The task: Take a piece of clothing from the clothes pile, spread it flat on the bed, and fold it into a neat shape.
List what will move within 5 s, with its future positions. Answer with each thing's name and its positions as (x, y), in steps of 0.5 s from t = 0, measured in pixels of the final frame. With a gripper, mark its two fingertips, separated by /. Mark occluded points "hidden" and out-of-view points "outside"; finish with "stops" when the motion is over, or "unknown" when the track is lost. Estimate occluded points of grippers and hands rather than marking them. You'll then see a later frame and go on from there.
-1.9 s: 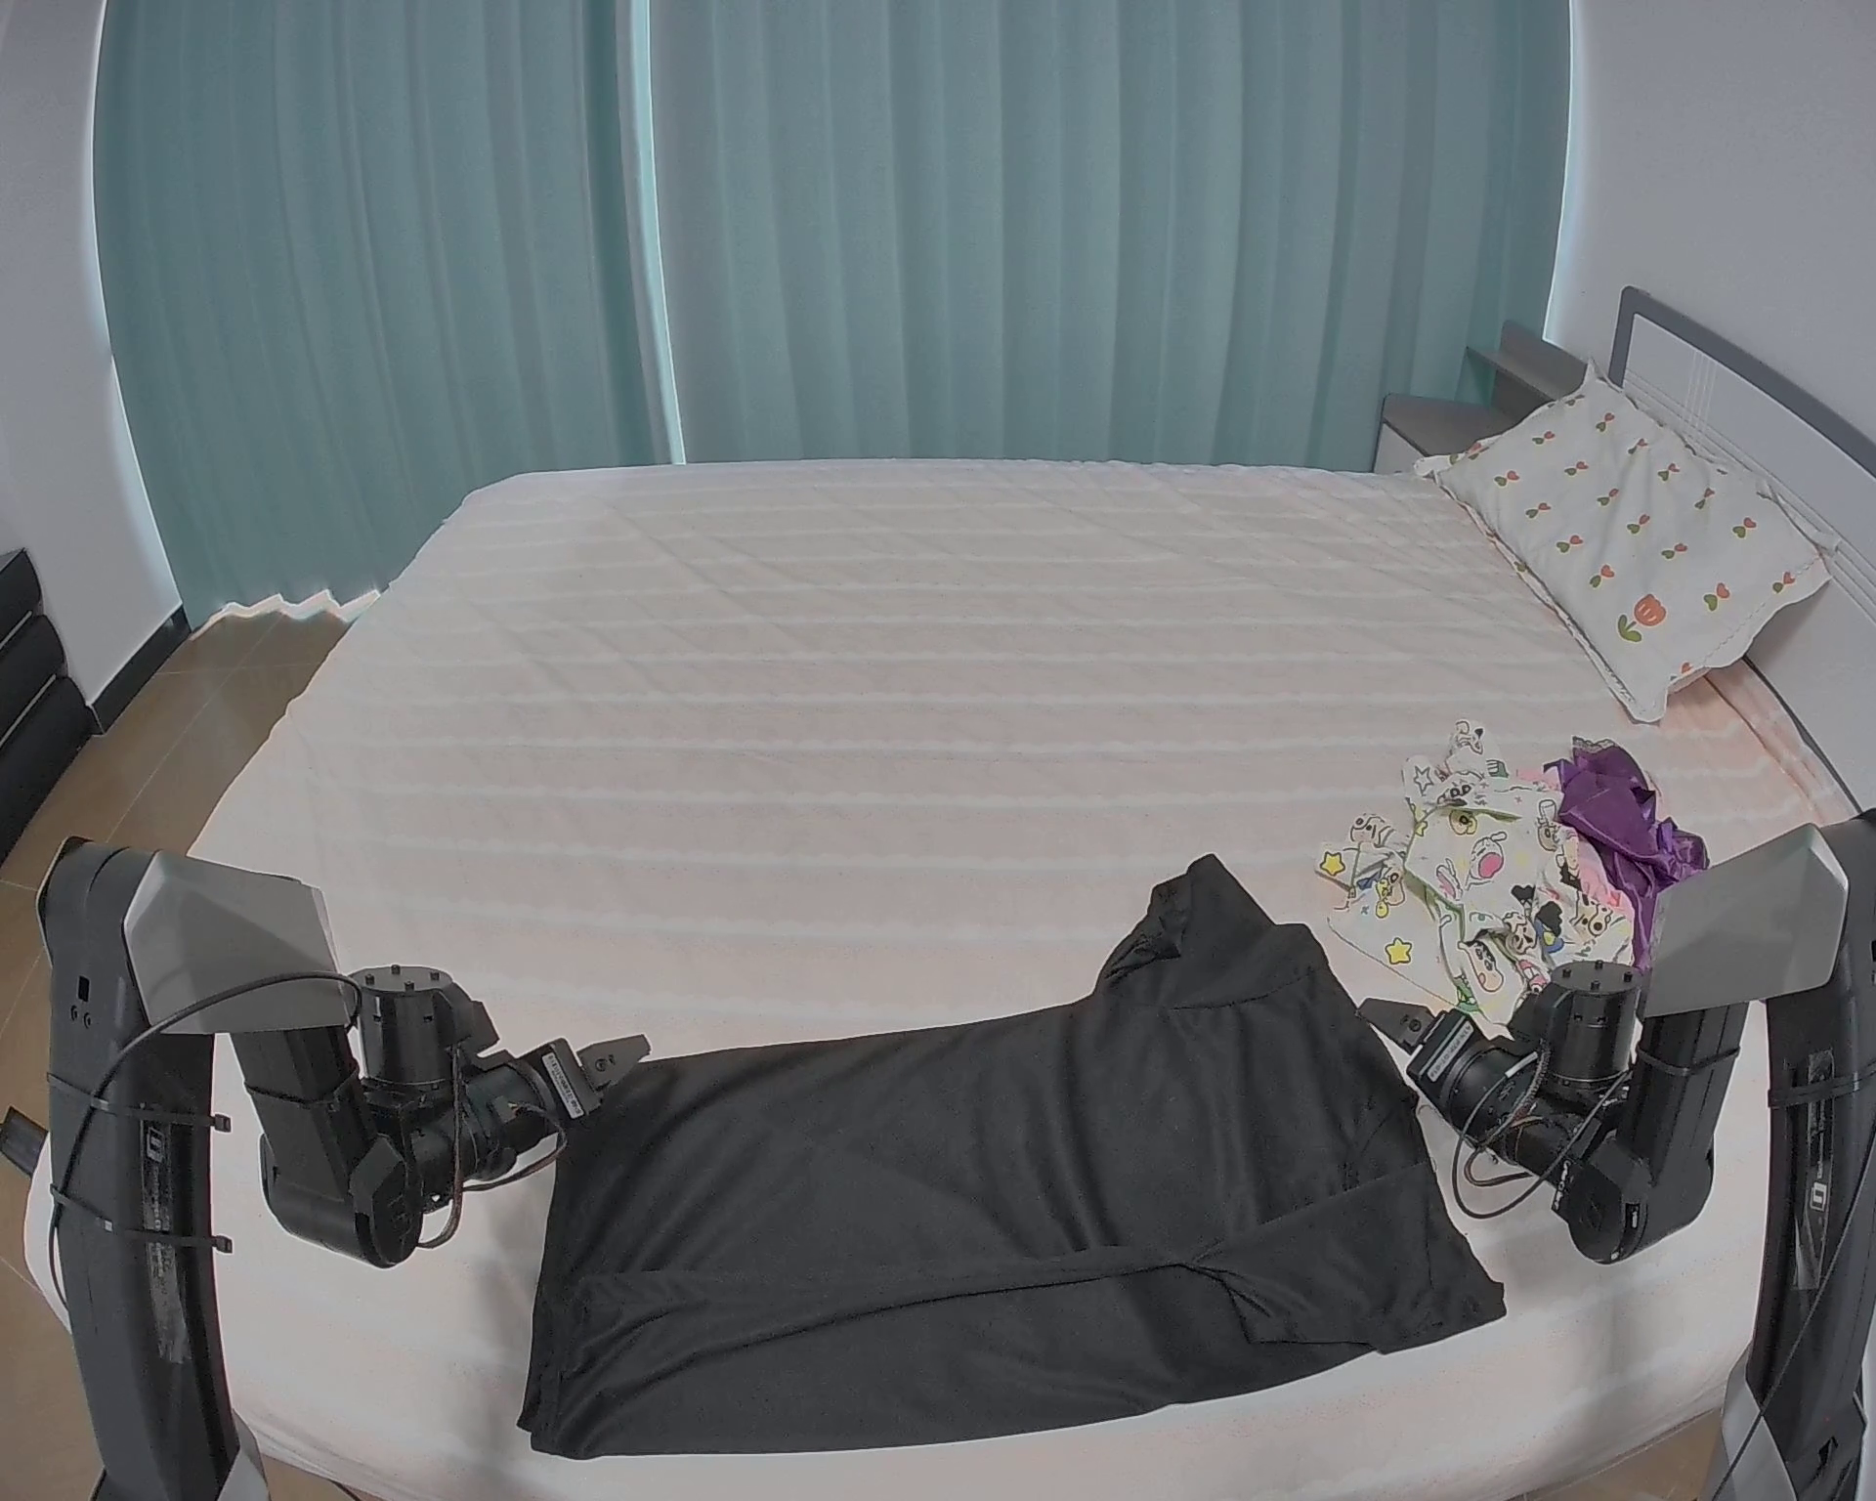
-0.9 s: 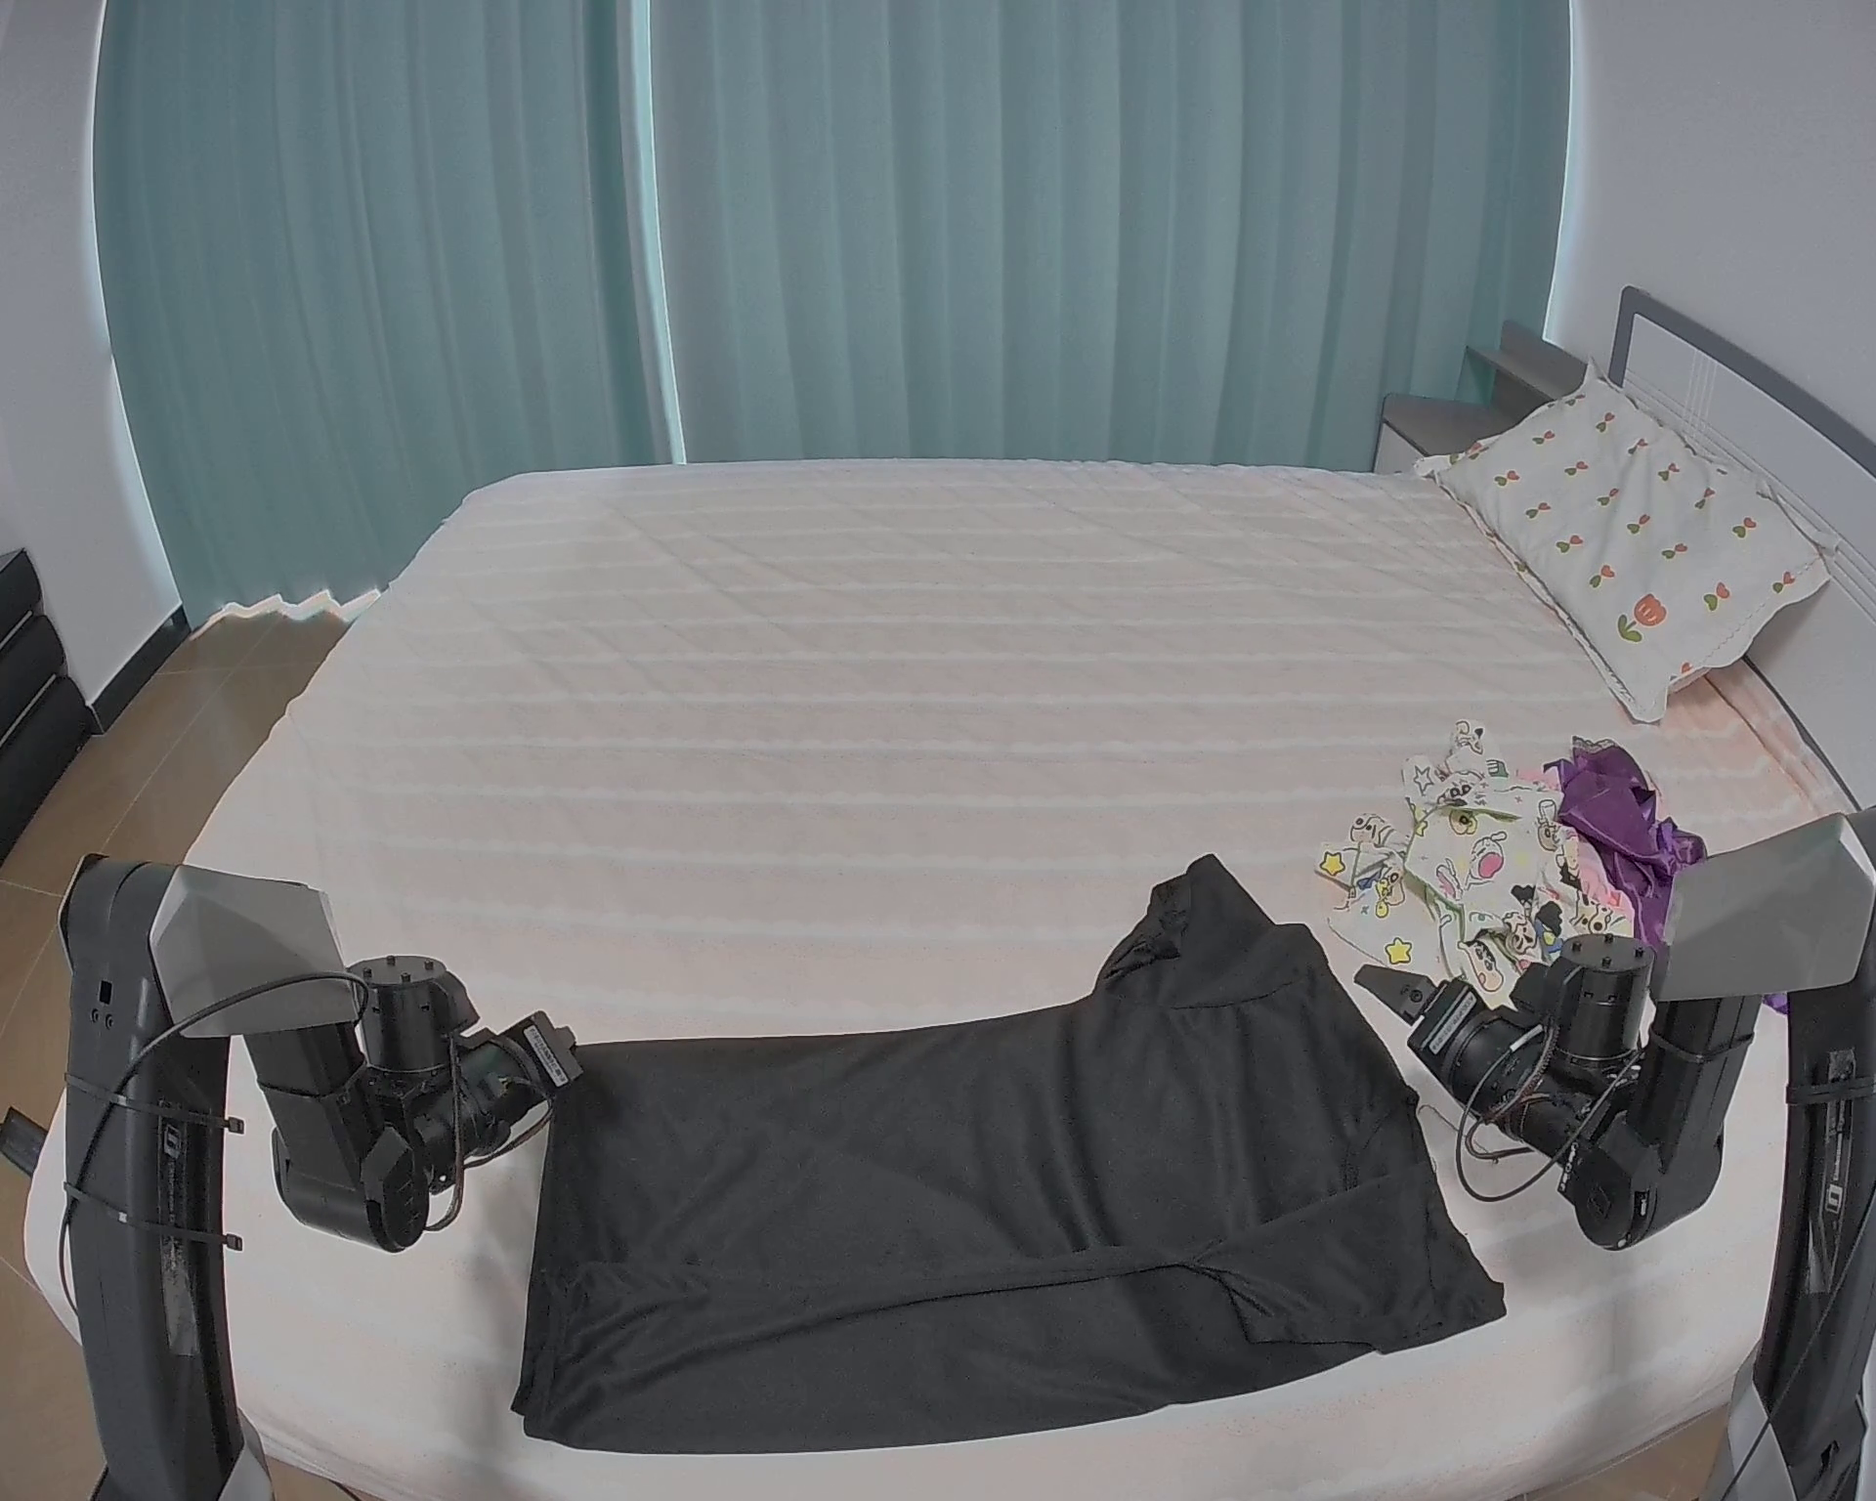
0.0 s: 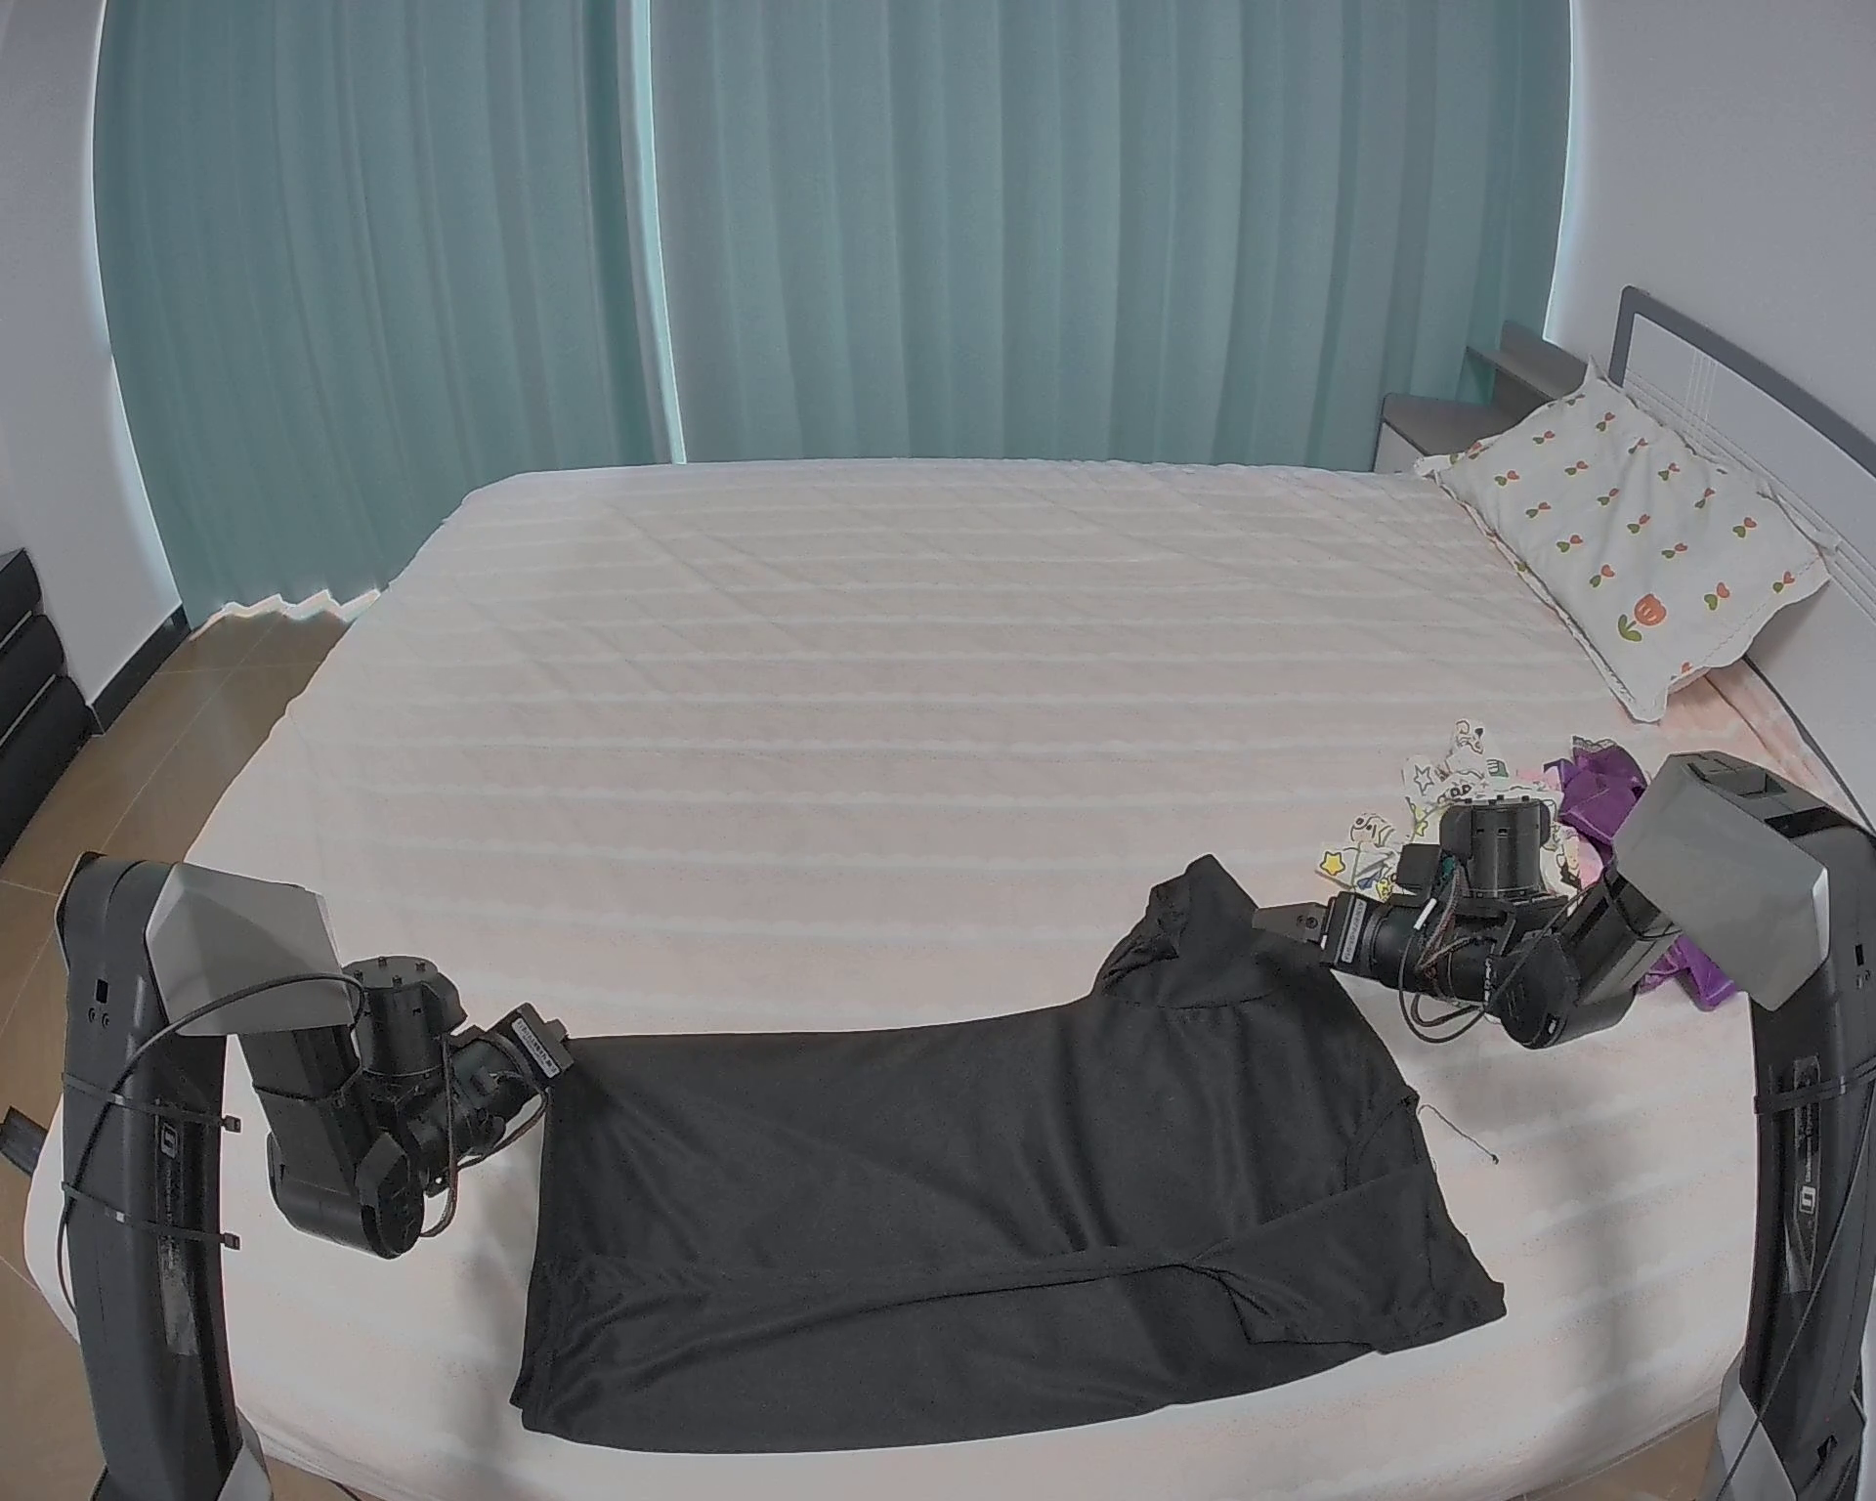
black T-shirt: (1011, 1196) (1011, 1196) (1011, 1195) (1008, 1191) (1008, 1200) (1004, 1220) (1004, 1242) (1008, 1270) stops
robot's left gripper: (552, 1031)/(556, 1027) (546, 1029)/(552, 1025) (544, 1025)/(549, 1022) (534, 1011)/(539, 1008) (520, 1018)/(525, 1014) (514, 1008)/(519, 1004) (502, 1101)/(508, 1098) (544, 1215)/(550, 1213) (491, 1254)/(583, 1207) (484, 1214)/(540, 1137) (493, 1216)/(547, 1137)
robot's right gripper: (1261, 915)/(1342, 942) (1243, 905)/(1323, 930) (1291, 925)/(1295, 927) (1319, 911)/(1323, 913) (1343, 934)/(1347, 936) (1377, 963)/(1381, 965) (1399, 1053)/(1403, 1055) (1403, 1138)/(1407, 1139) (1398, 1084)/(1473, 1106) (1316, 1051)/(1387, 1087) (1308, 1091)/(1384, 1118)

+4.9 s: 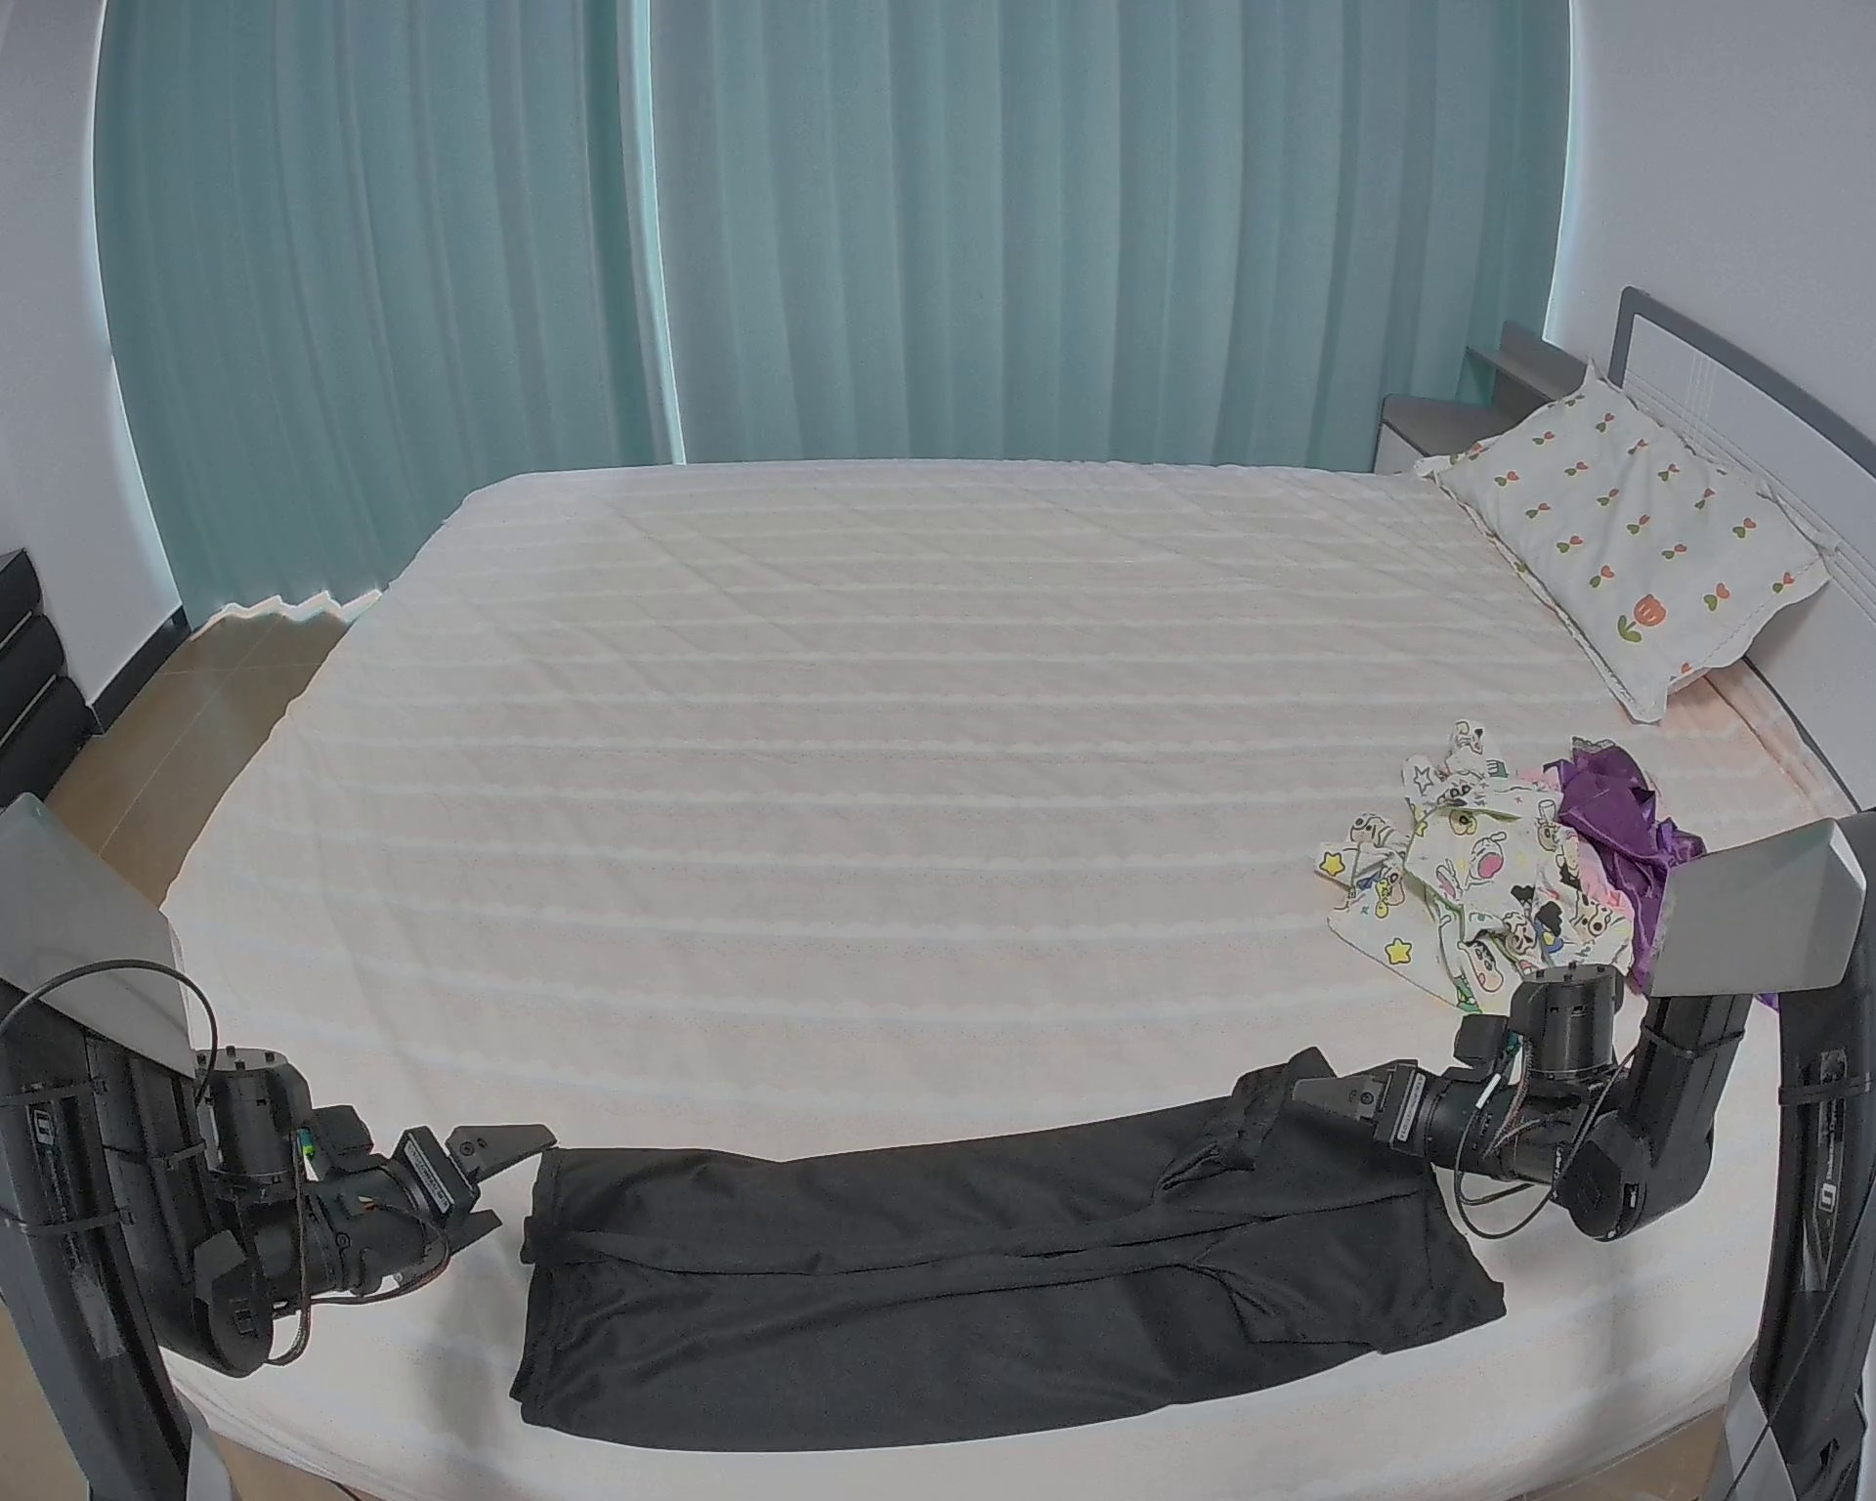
robot's right gripper: (1304, 1084)/(1379, 1112) (1343, 1123)/(1355, 1127) (1386, 1132)/(1390, 1133) (1359, 1112)/(1437, 1132) (1259, 1074)/(1342, 1105) (1207, 1123)/(1296, 1151) (1169, 1084)/(1259, 1111) (1186, 1022)/(1272, 1062) (1263, 1033)/(1349, 1073) (1302, 1117)/(1380, 1138) (1371, 1158)/(1376, 1159)

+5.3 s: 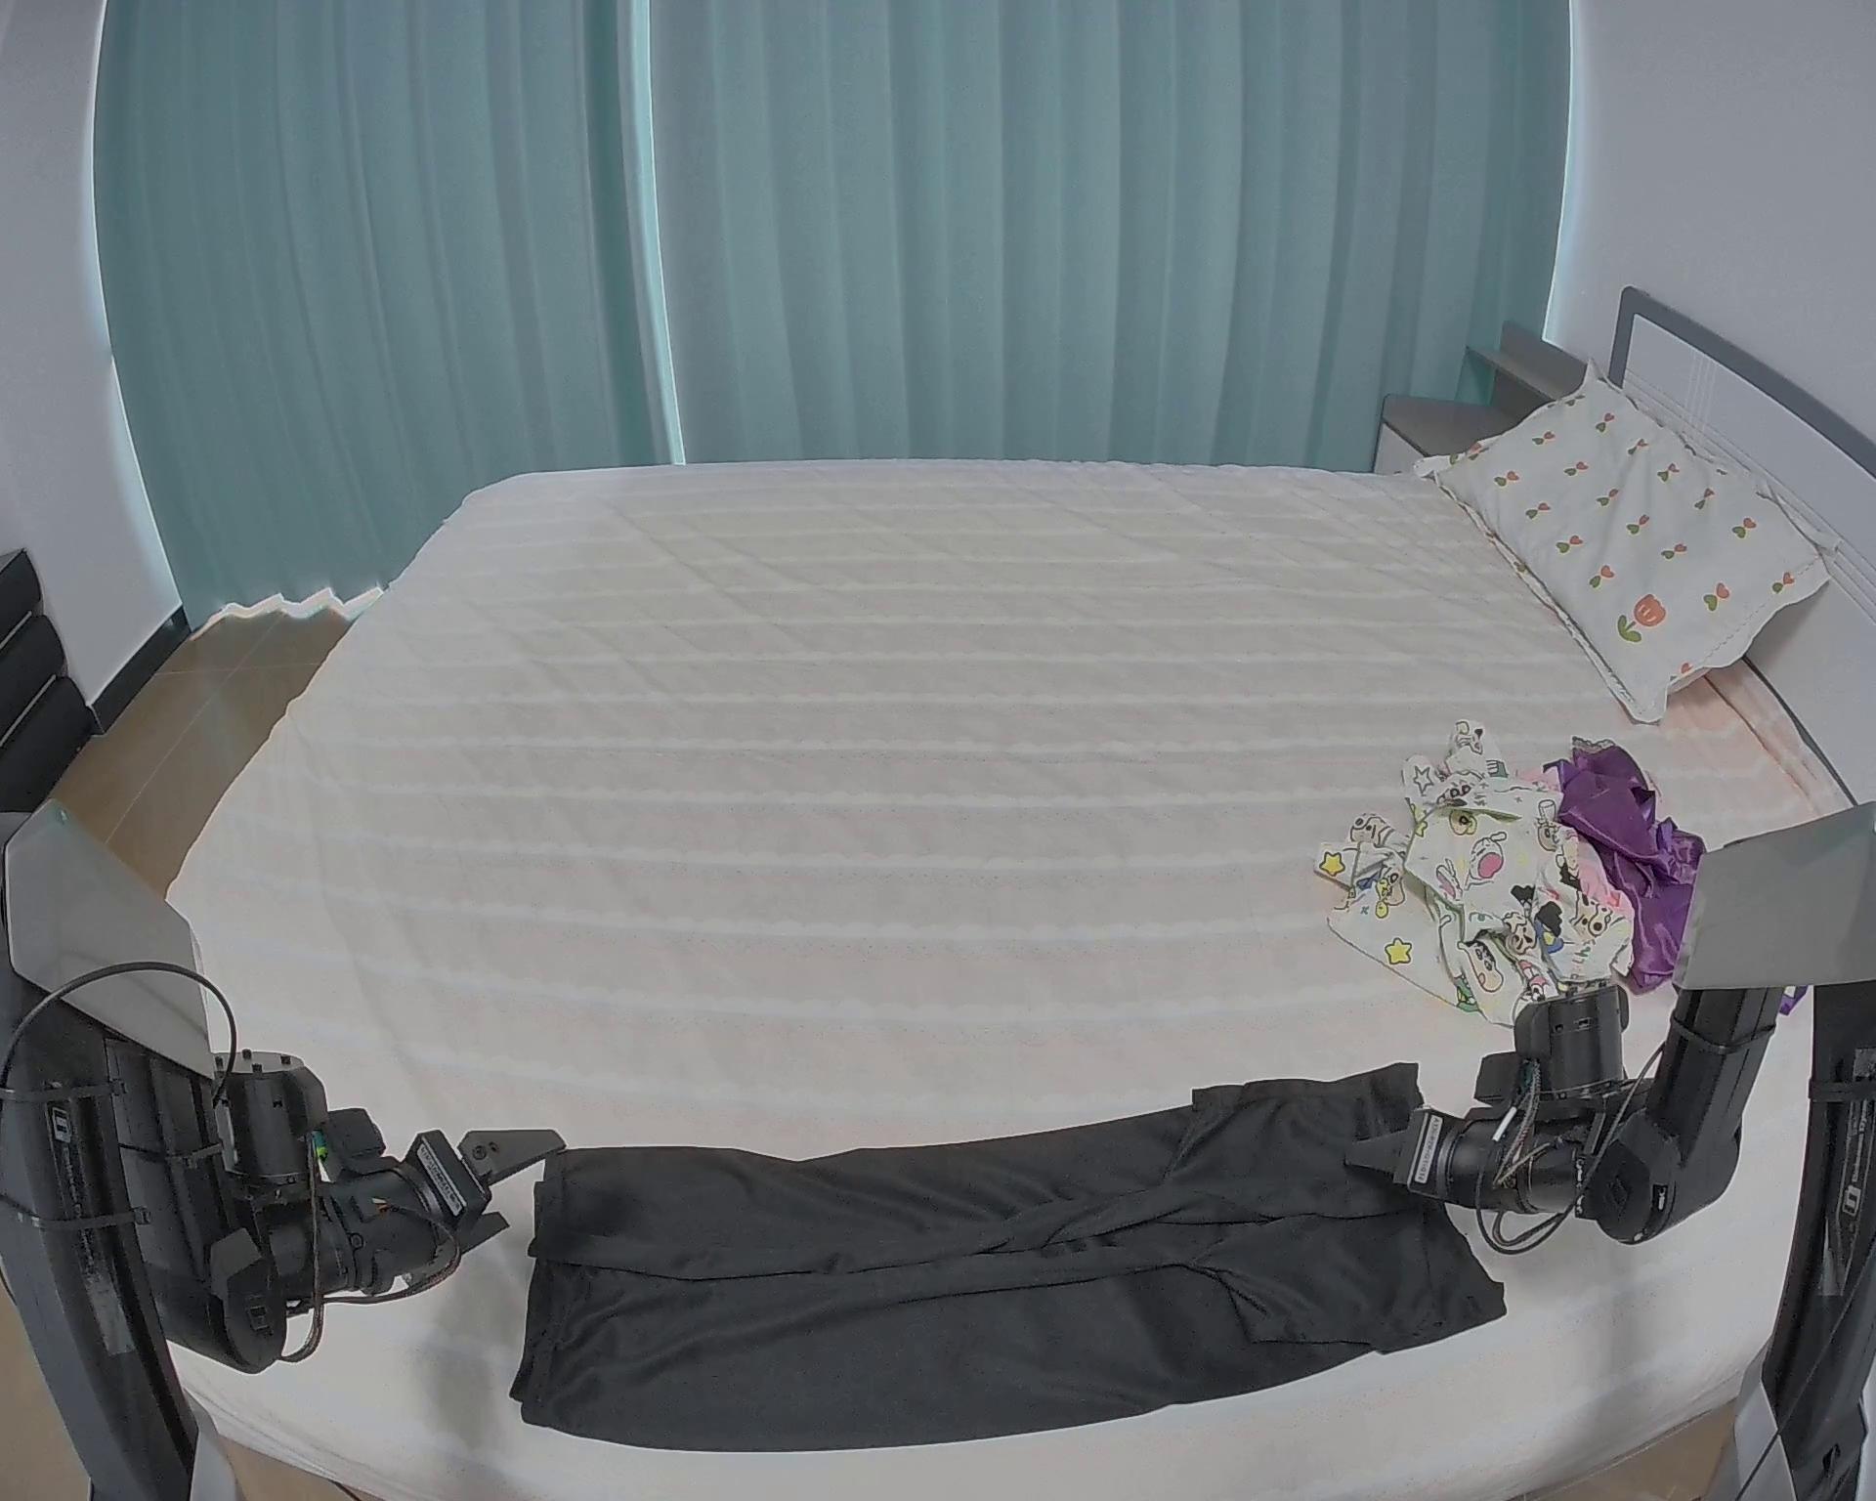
black T-shirt: (1008, 1278) (1006, 1260) (1004, 1222) (1000, 1155) stops
robot's left gripper: (499, 1217)/(556, 1141) (505, 1222)/(563, 1146) (501, 1242)/(567, 1175) (503, 1284)/(605, 1244) (548, 1269)/(580, 1257) (541, 1289)/(547, 1287) (541, 1284)/(547, 1282) (542, 1278)/(548, 1276) (540, 1277)/(546, 1275) (528, 1278)/(534, 1276) (523, 1283)/(534, 1280)
robot's right gripper: (1355, 1151)/(1402, 1164) (1387, 1090)/(1461, 1149) (1413, 1095)/(1478, 1162) (1411, 1098)/(1476, 1163) (1407, 1113)/(1473, 1177) (1409, 1170)/(1486, 1216) (1375, 1179)/(1452, 1228) (1343, 1147)/(1424, 1194) (1385, 1169)/(1391, 1172) (1406, 1193)/(1412, 1196) (1414, 1227)/(1420, 1229)

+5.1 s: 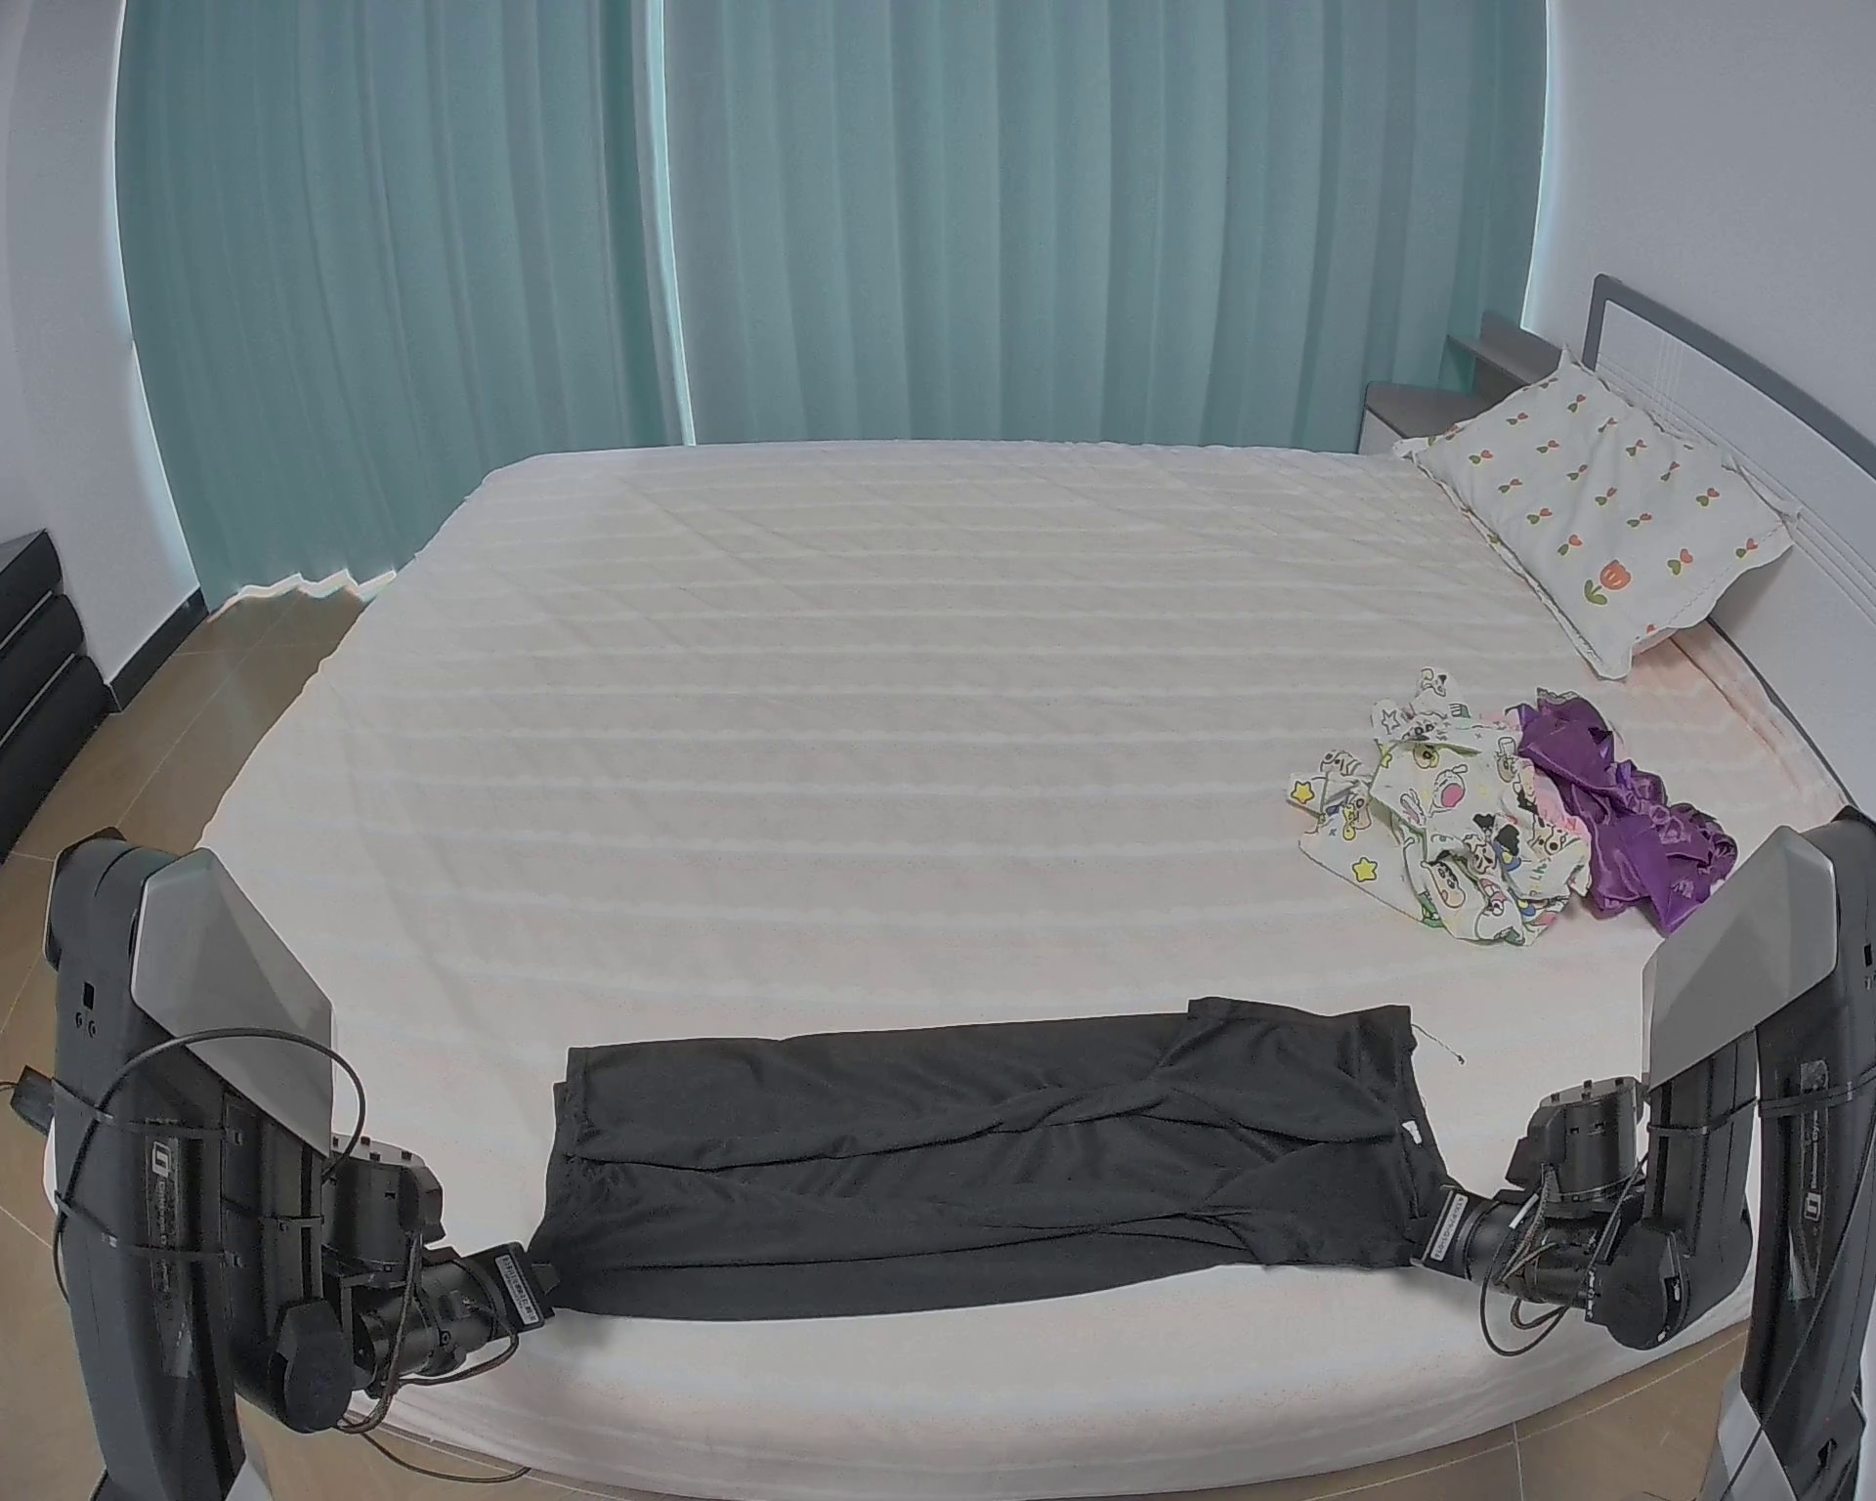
robot's left gripper: (512, 1286)/(544, 1276) (455, 1255)/(557, 1213) (480, 1112)/(560, 1037) (545, 1049)/(629, 984) (566, 1067)/(627, 1028) (580, 1026)/(585, 1022) (564, 997)/(568, 993) (541, 1028)/(601, 969) (535, 1043)/(610, 967) stops
robot's right gripper: (1414, 1229)/(1421, 1231) (1391, 1174)/(1480, 1211) (1434, 1125)/(1511, 1173) (1441, 1121)/(1513, 1171) (1438, 1124)/(1511, 1174) (1440, 1124)/(1512, 1174) (1439, 1128)/(1511, 1178) (1458, 1089)/(1526, 1145) (1380, 1030)/(1444, 1099) (1326, 1041)/(1398, 1104) (1318, 1068)/(1397, 1124)

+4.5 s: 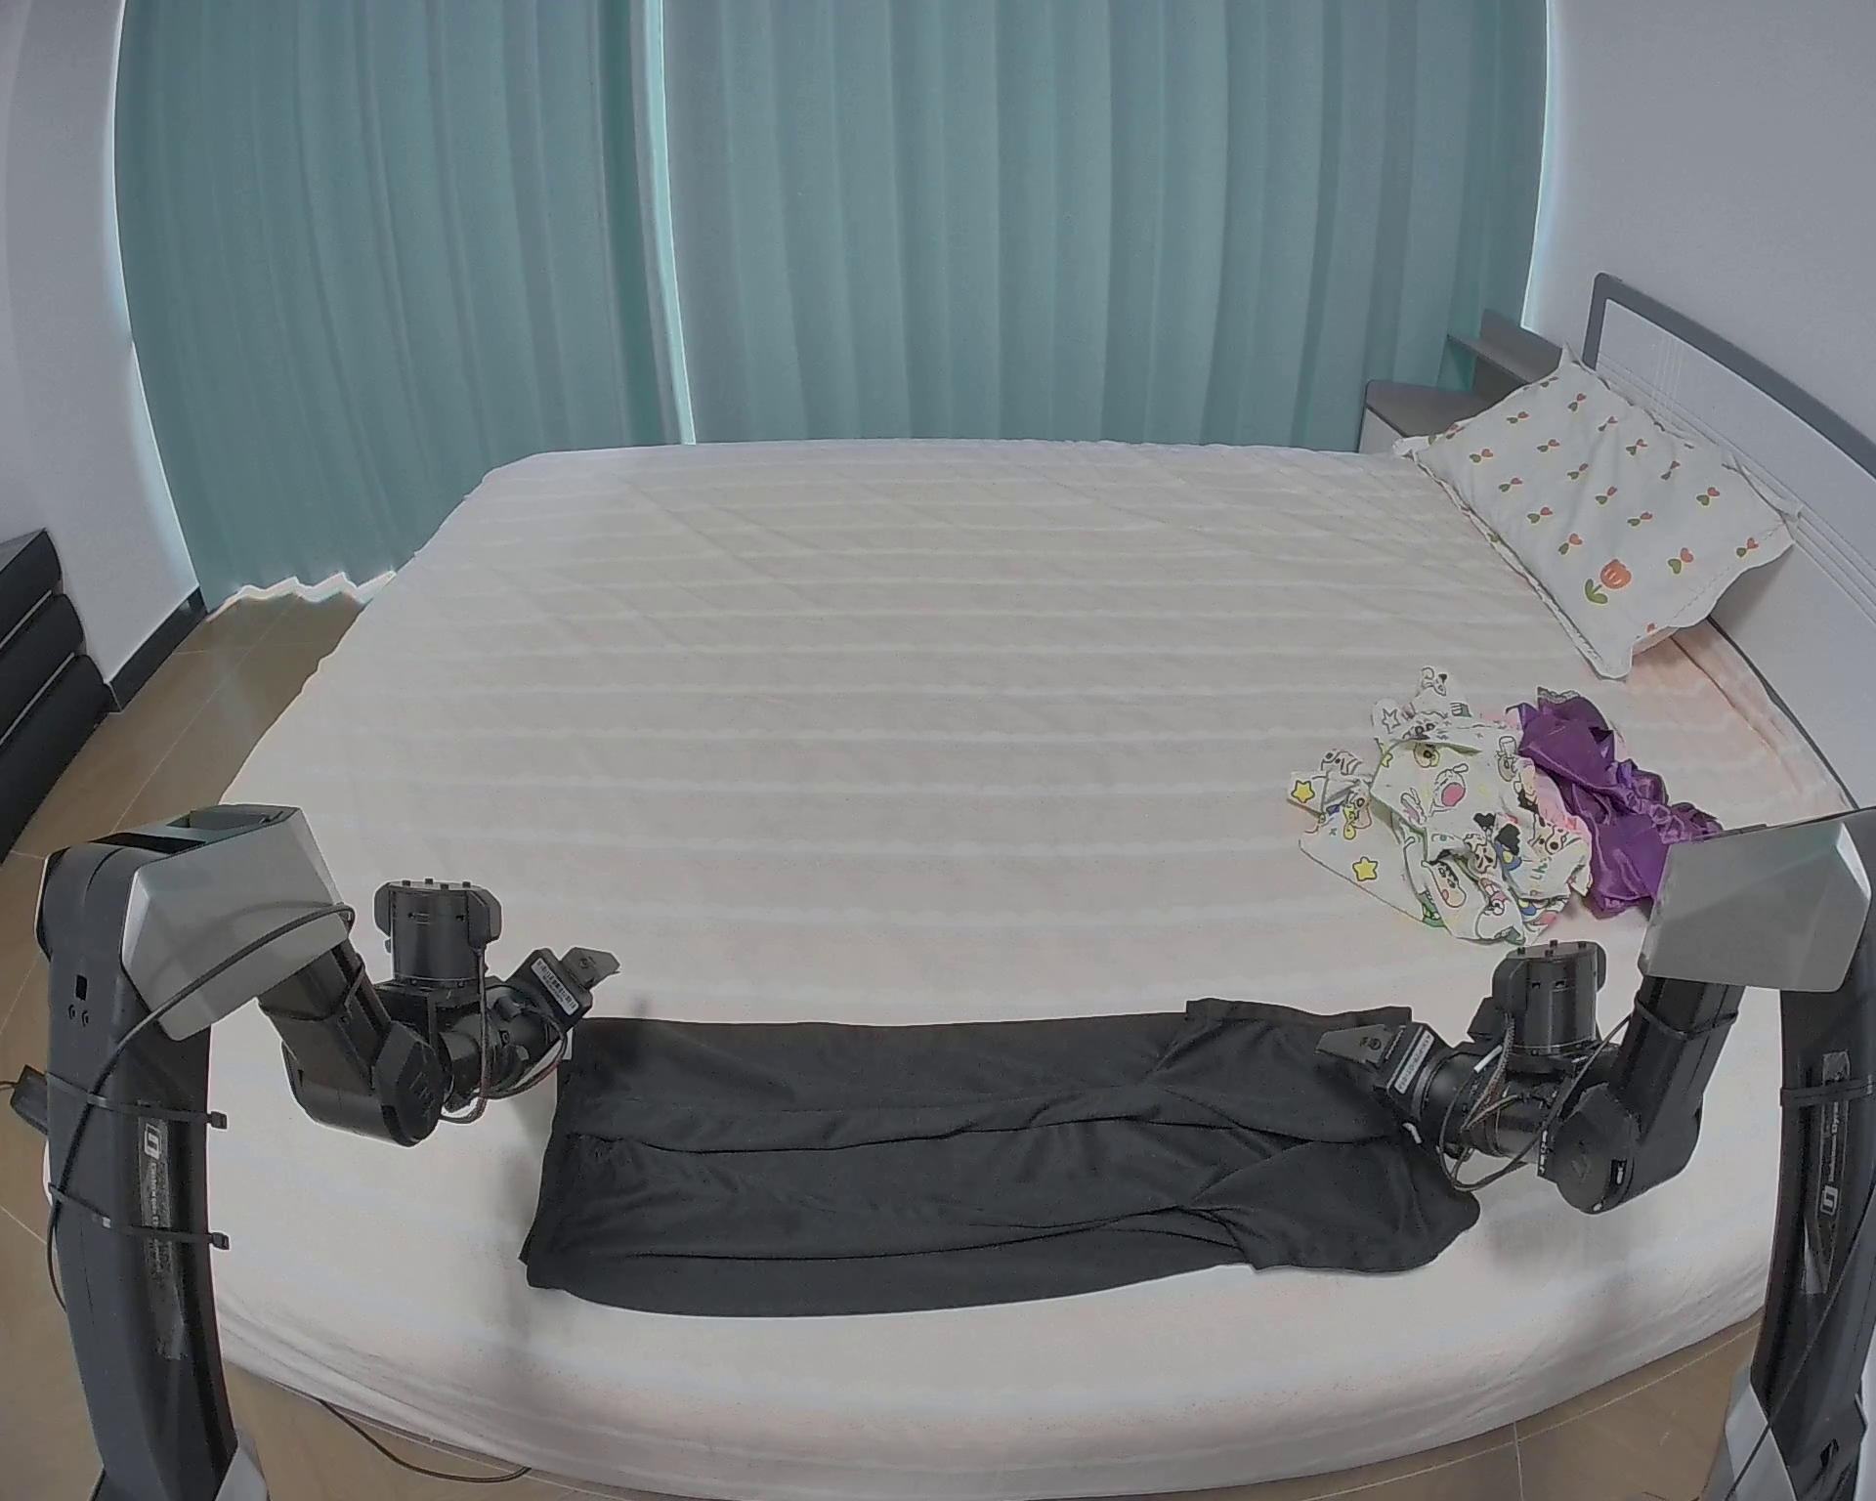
robot's left gripper: (536, 1042)/(610, 966) (536, 1042)/(610, 966) (536, 1042)/(610, 966) (536, 1042)/(610, 966) (538, 1061)/(611, 983) (575, 1104)/(671, 1048) (593, 1127)/(664, 1099) (597, 1137)/(603, 1135) (561, 1126)/(568, 1124) (508, 1136)/(616, 1103) (529, 1117)/(627, 1087)
robot's right gripper: (1326, 1041)/(1398, 1104) (1318, 1068)/(1397, 1124) (1374, 1093)/(1380, 1097) (1401, 1101)/(1407, 1105) (1369, 1071)/(1444, 1124) stops

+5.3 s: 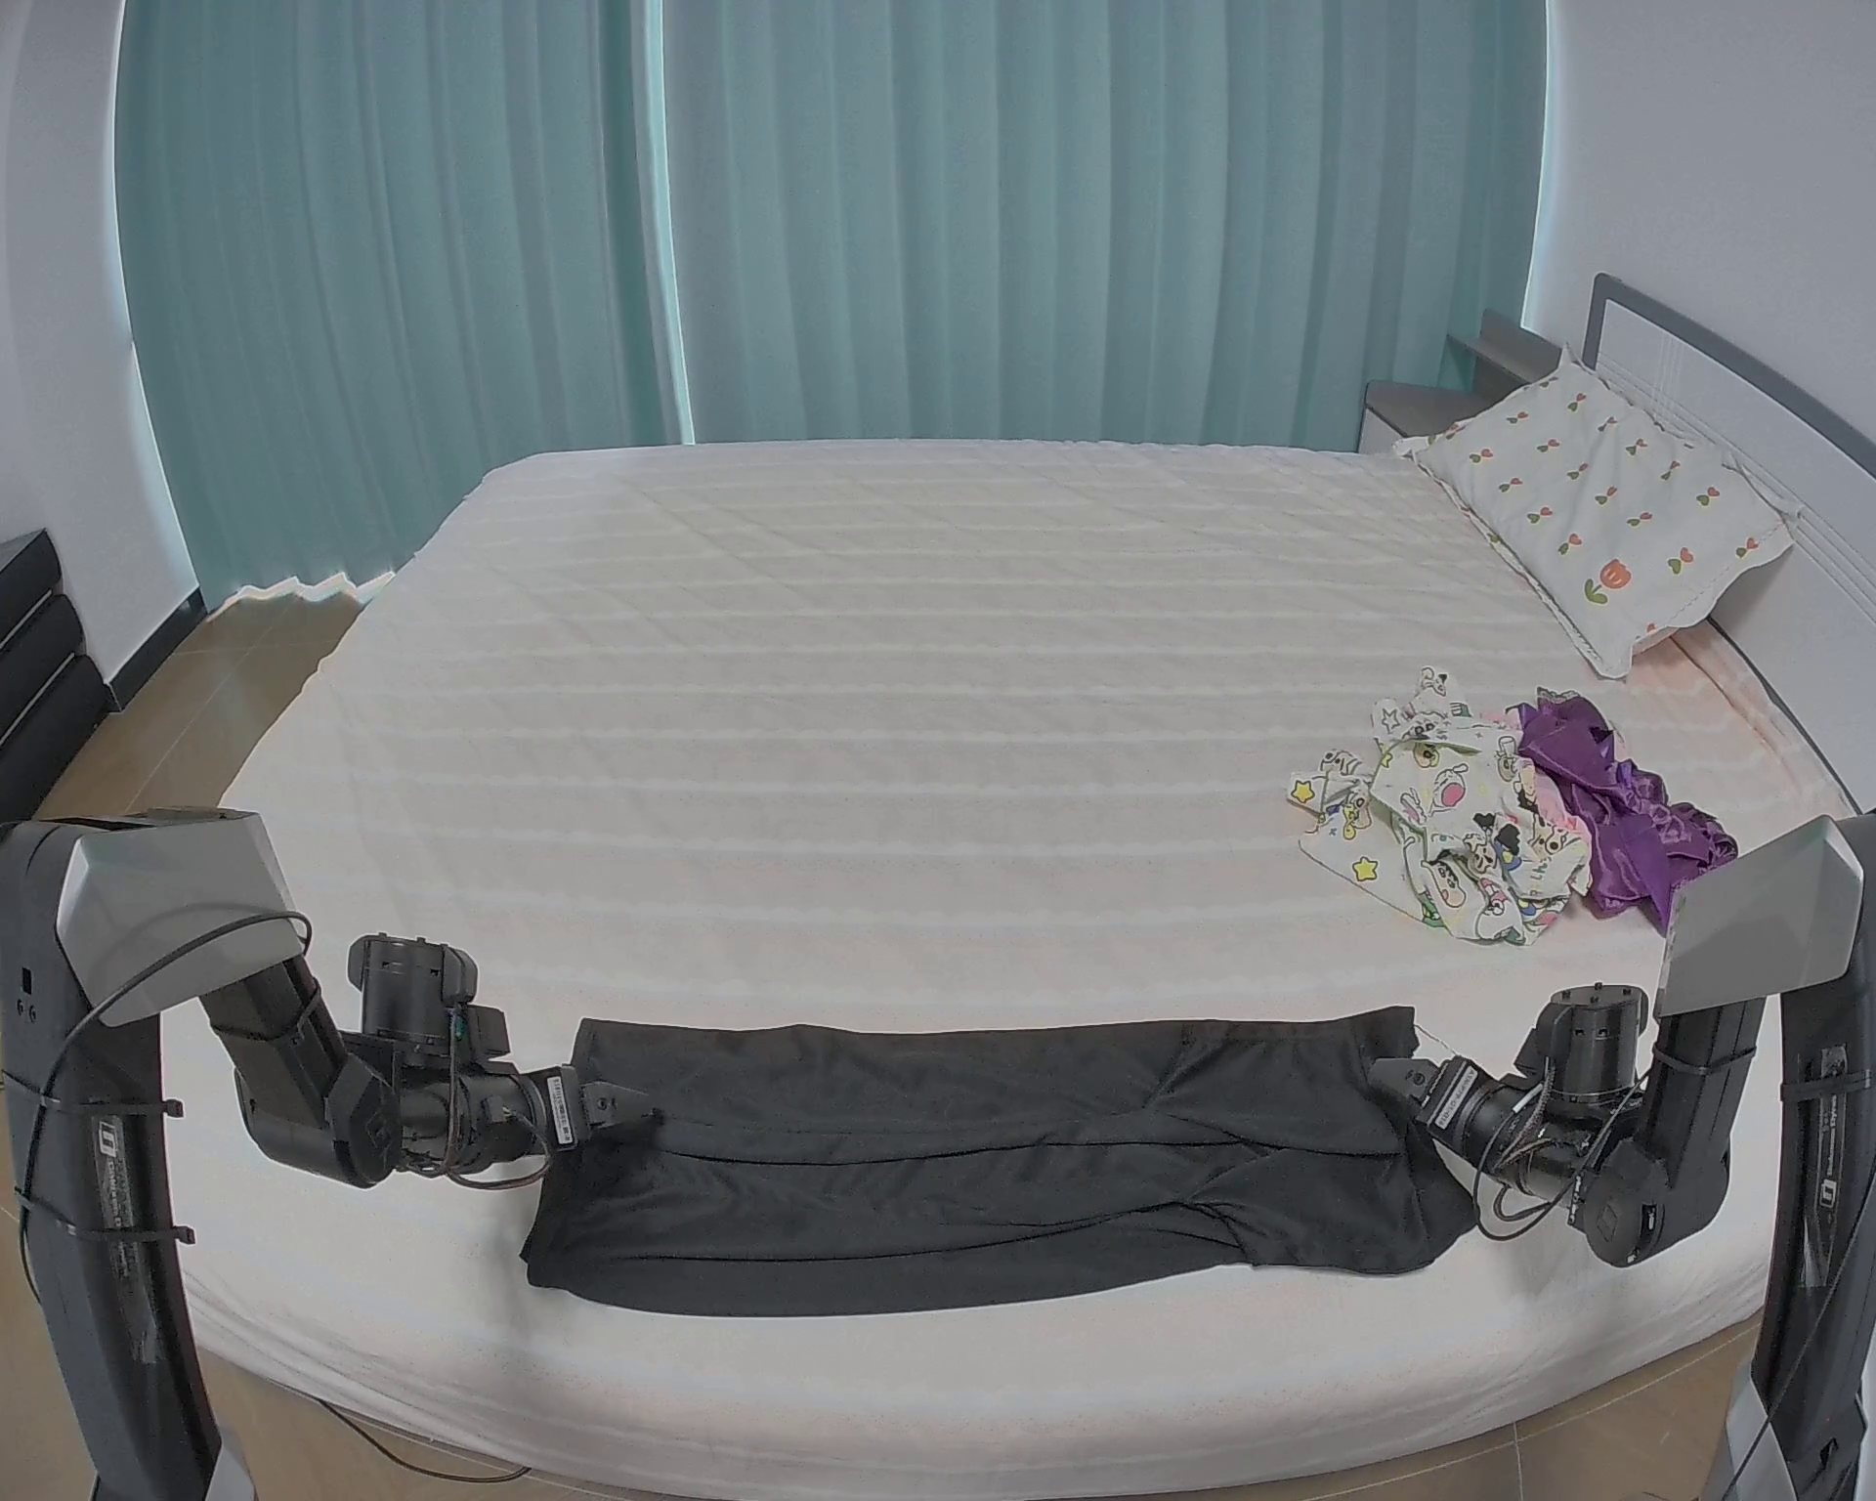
black T-shirt: (988, 1161) (988, 1161) (988, 1161) (988, 1161) (988, 1161) (988, 1161) (988, 1161) (988, 1161) (961, 1164) (859, 1161) (873, 1161)
robot's left gripper: (542, 1124)/(643, 1104) (553, 1135)/(654, 1121) (578, 1141)/(675, 1125) (576, 1136)/(674, 1120) (579, 1127)/(679, 1112) (574, 1131)/(677, 1117) (598, 1143)/(698, 1132) (620, 1144)/(629, 1143) (553, 1107)/(561, 1106) (426, 1048)/(434, 1045) (492, 1018)/(501, 1014)

